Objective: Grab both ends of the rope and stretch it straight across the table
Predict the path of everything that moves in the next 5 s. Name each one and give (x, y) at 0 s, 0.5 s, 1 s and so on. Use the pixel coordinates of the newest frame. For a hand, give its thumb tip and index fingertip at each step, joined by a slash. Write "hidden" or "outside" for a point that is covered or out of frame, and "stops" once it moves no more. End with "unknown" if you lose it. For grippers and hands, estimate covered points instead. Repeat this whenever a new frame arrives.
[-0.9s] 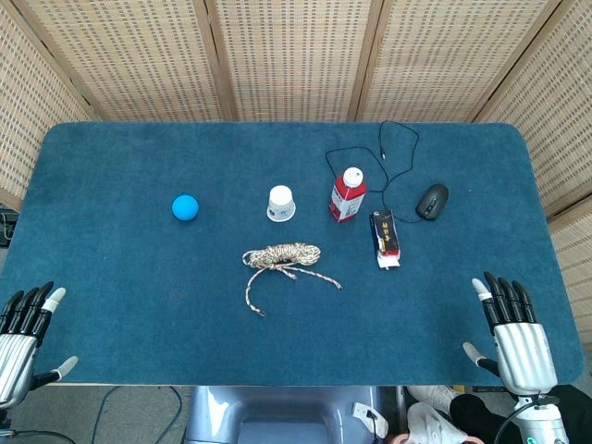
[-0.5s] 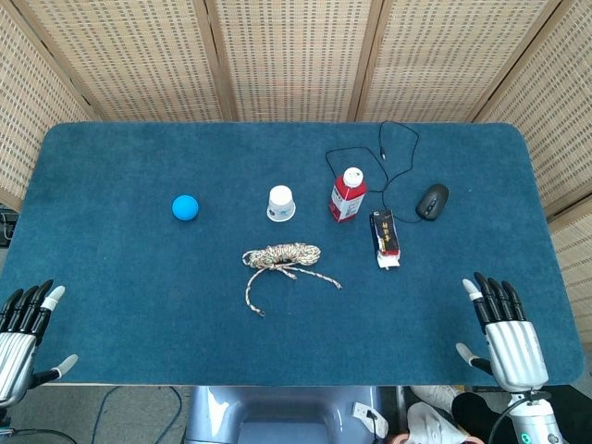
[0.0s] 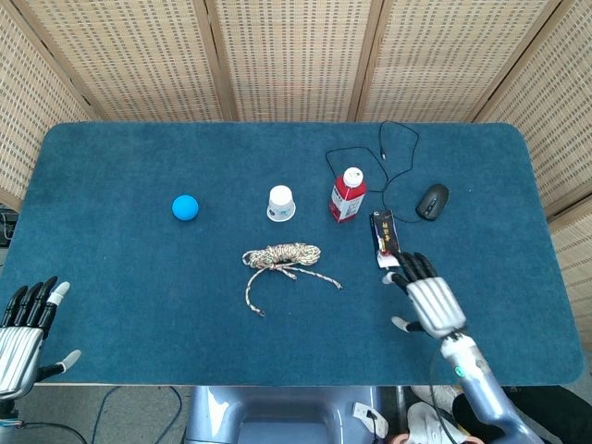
left robot hand: (79, 352)/(67, 284) (83, 348)/(75, 279) (83, 348)/(75, 279) (83, 347)/(74, 278) (84, 347)/(76, 278) (86, 345)/(79, 278) (137, 329)/(148, 288) (196, 313)/(220, 295) (236, 310)/(256, 296) (249, 311)/(266, 299) (253, 312)/(265, 302)
right robot hand: (393, 319)/(385, 279) (350, 290)/(346, 270) (332, 288)/(329, 273) (334, 286)/(332, 275) (334, 284)/(332, 277) stops

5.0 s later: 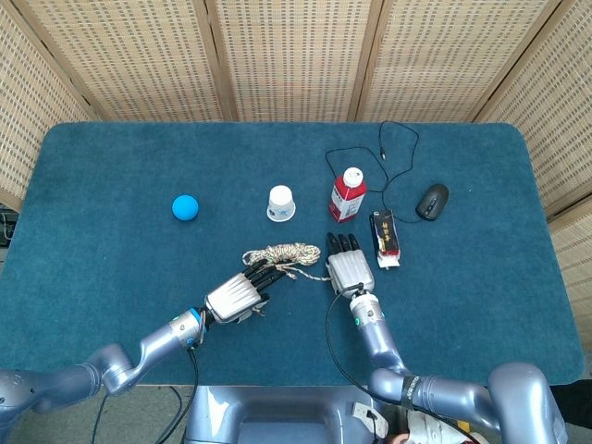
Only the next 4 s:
coiled patterned rope: (283, 263) (283, 263) (283, 262) (280, 258) (274, 255) (268, 250) (266, 252) stops
left robot hand: (253, 312)/(265, 302) (256, 309)/(264, 304) (255, 306)/(262, 302) (203, 275)/(209, 268) (145, 254)/(150, 246) (123, 253)/(127, 245) (103, 260)/(110, 221) (72, 283)/(65, 221) (38, 319)/(17, 254)
right robot hand: (332, 281)/(329, 275) (332, 281)/(329, 275) (334, 279)/(331, 273) (348, 269)/(345, 262) (374, 260)/(371, 253) (388, 261)/(385, 253) (394, 269)/(389, 232) (420, 282)/(415, 224) (464, 306)/(462, 248)

